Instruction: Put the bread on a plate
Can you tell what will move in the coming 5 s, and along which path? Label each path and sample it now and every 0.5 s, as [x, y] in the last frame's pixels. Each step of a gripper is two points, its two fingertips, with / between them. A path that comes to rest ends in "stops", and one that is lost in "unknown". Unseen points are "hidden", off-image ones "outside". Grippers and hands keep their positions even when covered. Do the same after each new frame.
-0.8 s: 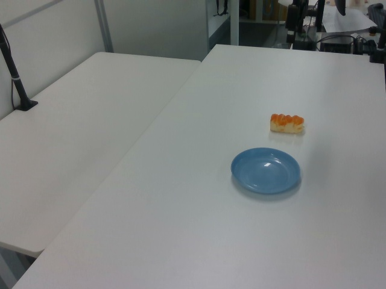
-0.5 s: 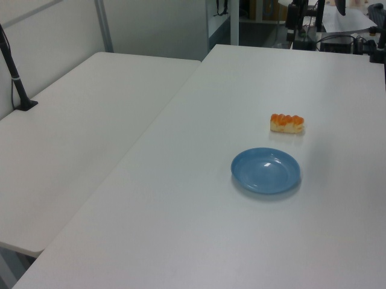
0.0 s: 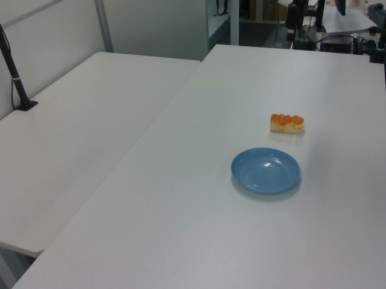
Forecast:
gripper: [298, 29]/[290, 40] [298, 29]/[290, 41] [300, 31]/[293, 42] [302, 31]/[295, 43] [305, 43]/[298, 55] [296, 72]/[290, 85] [296, 94]/[291, 107] [290, 108]/[285, 121] [289, 110]/[285, 124] [289, 116]/[286, 130] [287, 123]/[286, 128]

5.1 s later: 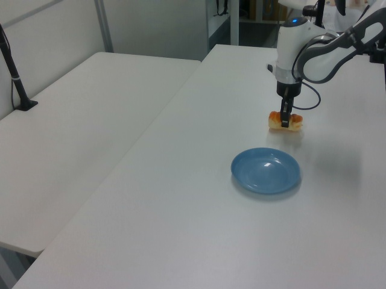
orange-topped bread roll: [285, 121] [283, 120] [280, 145] [276, 160] [271, 164] stops
gripper: [287, 122]/[286, 126] [285, 120]/[283, 125] [278, 147]/[276, 152] [277, 161]/[275, 167] [275, 161]/[270, 170] [274, 151]/[262, 169] [275, 87]/[262, 103] [307, 14]/[298, 26] [318, 1]/[310, 12] stops

